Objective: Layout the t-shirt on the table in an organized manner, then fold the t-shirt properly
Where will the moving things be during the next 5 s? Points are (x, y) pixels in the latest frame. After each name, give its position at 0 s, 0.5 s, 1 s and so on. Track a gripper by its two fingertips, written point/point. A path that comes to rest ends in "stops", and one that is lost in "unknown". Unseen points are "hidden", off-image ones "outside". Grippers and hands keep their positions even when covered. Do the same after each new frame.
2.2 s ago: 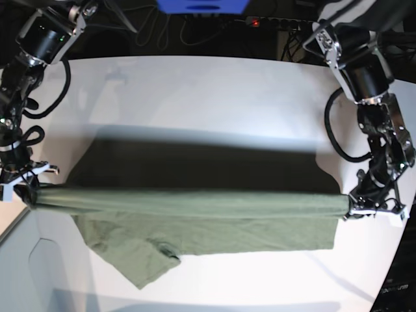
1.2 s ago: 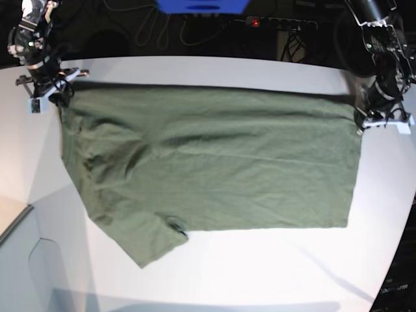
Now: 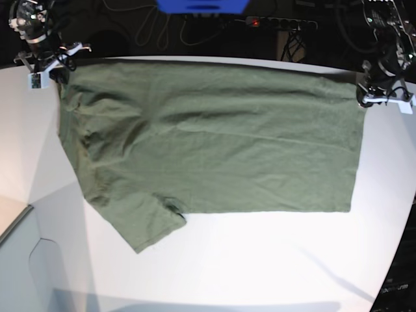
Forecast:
green t-shirt: (202, 143) (203, 142) (203, 142) (203, 142) (203, 142) (203, 142) (203, 142) (203, 142) (200, 131) (197, 121) (197, 120)
robot's left gripper: (365, 101)/(365, 102) (366, 97)/(362, 102) (388, 105)/(380, 118) (394, 183)/(383, 196) (379, 180)/(359, 199) (362, 180)/(338, 192) (355, 183)/(345, 188) (350, 185)/(349, 186) (362, 183)/(361, 184) (358, 151)/(357, 151) (368, 139)/(350, 149)
robot's right gripper: (66, 82)/(64, 82) (68, 81)/(57, 82) (51, 114)/(32, 113) (78, 194)/(59, 194) (91, 192)/(75, 190) (94, 189)/(77, 187) (94, 187)/(93, 187) (93, 189)/(92, 189) (71, 182)/(70, 182) (67, 146)/(66, 146) (58, 145)/(39, 144)

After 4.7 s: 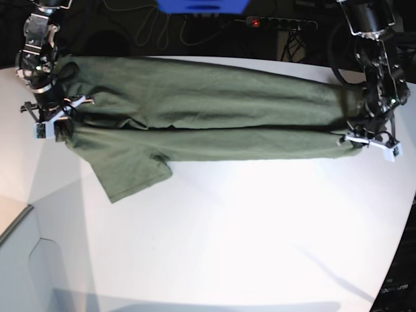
robot's left gripper: (357, 144)/(355, 145) (374, 146)/(354, 157) (369, 160)/(351, 172) (354, 159)/(353, 160) (358, 182)/(357, 183) (361, 180)/(354, 184) (363, 173)/(349, 181) (364, 177)/(350, 187) (355, 174)/(347, 179) (353, 175)/(348, 178) (358, 174)/(349, 180)
robot's right gripper: (70, 136)/(68, 136) (57, 154)/(37, 153) (63, 155)/(43, 155) (62, 160)/(42, 159) (62, 164)/(42, 164) stops

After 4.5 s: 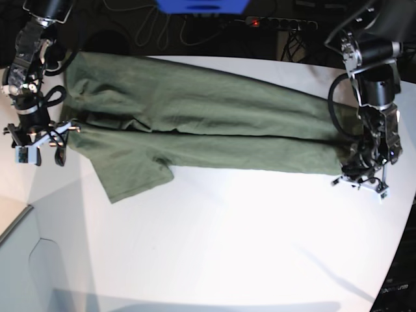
robot's left gripper: (353, 175)/(348, 178) (358, 174)/(349, 180) (356, 175)/(350, 178) (355, 175)/(349, 178) (354, 179)/(348, 182) (351, 179)/(350, 180) (355, 180)/(351, 182) (350, 180)/(349, 181) (352, 177)/(351, 177) (360, 177)/(360, 177) (360, 177)/(359, 177)
robot's right gripper: (62, 164)/(42, 163) (62, 164)/(42, 163) (70, 162)/(49, 163) (69, 169)/(48, 170) (69, 169)/(48, 169) (69, 168)/(49, 168) (69, 168)/(49, 169) (69, 168)/(49, 169) (98, 186)/(78, 189) (122, 179)/(104, 184) (121, 179)/(111, 182)

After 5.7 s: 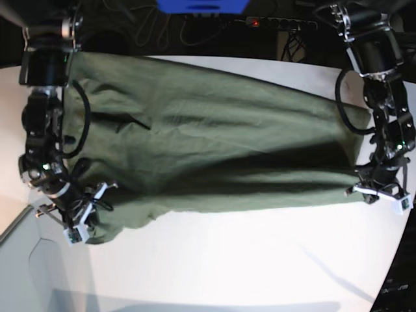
green t-shirt: (198, 144) (205, 124) (206, 113) stops
robot's left gripper: (370, 198)/(369, 198) (366, 187)/(365, 188) (375, 174)/(374, 174) (378, 178)/(378, 179) (371, 167)/(371, 167) (366, 178)/(365, 179) (370, 170)/(369, 171) (367, 155)/(366, 155) (379, 140)/(358, 154) (374, 130)/(354, 145) (374, 130)/(354, 145)
robot's right gripper: (96, 221)/(95, 222) (86, 173)/(84, 173) (97, 113)/(96, 113) (115, 98)/(113, 98) (125, 78)/(124, 78) (131, 64)/(130, 64) (125, 61)/(124, 62) (114, 71)/(113, 72) (114, 75)/(113, 75) (114, 80)/(112, 80) (106, 94)/(85, 97)

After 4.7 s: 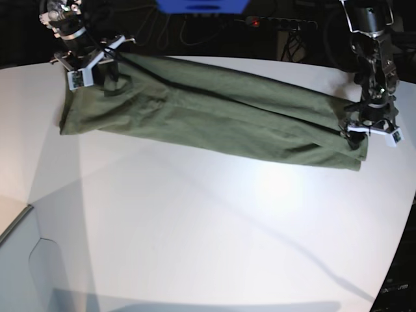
green t-shirt: (205, 110) (205, 110) (205, 110) (205, 111) (206, 113) (207, 121) (192, 121) (176, 119) (167, 119) stops
robot's left gripper: (374, 130)/(354, 144) (374, 130)/(354, 145) (375, 130)/(354, 145) (374, 130)/(354, 145) (369, 130)/(358, 137) (366, 146)/(364, 147) (303, 161)/(301, 162) (199, 131)/(197, 130) (170, 122)/(168, 121) (178, 127)/(154, 116) (220, 172)/(191, 164)
robot's right gripper: (115, 78)/(101, 81) (108, 86)/(88, 88) (109, 92)/(89, 93) (105, 98)/(86, 99) (104, 108)/(85, 109) (98, 119)/(80, 120) (103, 120)/(85, 121) (103, 120)/(85, 121) (102, 121)/(84, 122) (76, 126)/(57, 127) (86, 115)/(67, 116)

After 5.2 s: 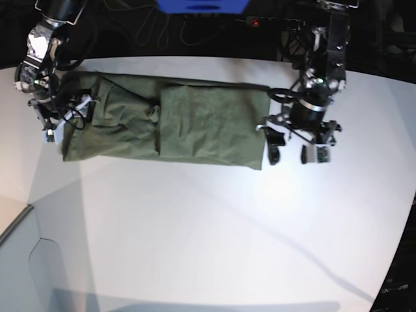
green t-shirt: (166, 120) (166, 122) (163, 121) (191, 125) (215, 129) (233, 128) (238, 129) (240, 129) (246, 127) stops
robot's left gripper: (296, 162)/(269, 161) (322, 143)/(297, 146) (322, 141)/(297, 145) (319, 138)/(294, 142) (317, 132)/(292, 136) (309, 134)/(285, 137) (335, 135)/(311, 141) (320, 120)/(309, 124) (303, 128)/(302, 128) (323, 123)/(322, 123) (368, 117)/(358, 123)
robot's right gripper: (90, 117)/(71, 117) (85, 123)/(83, 122) (84, 128)/(81, 128) (159, 135)/(156, 136) (220, 144)/(217, 145) (250, 133)/(248, 135) (260, 142)/(258, 144) (261, 141)/(258, 143) (283, 133)/(281, 135) (281, 128)/(273, 136) (266, 146)/(253, 158)

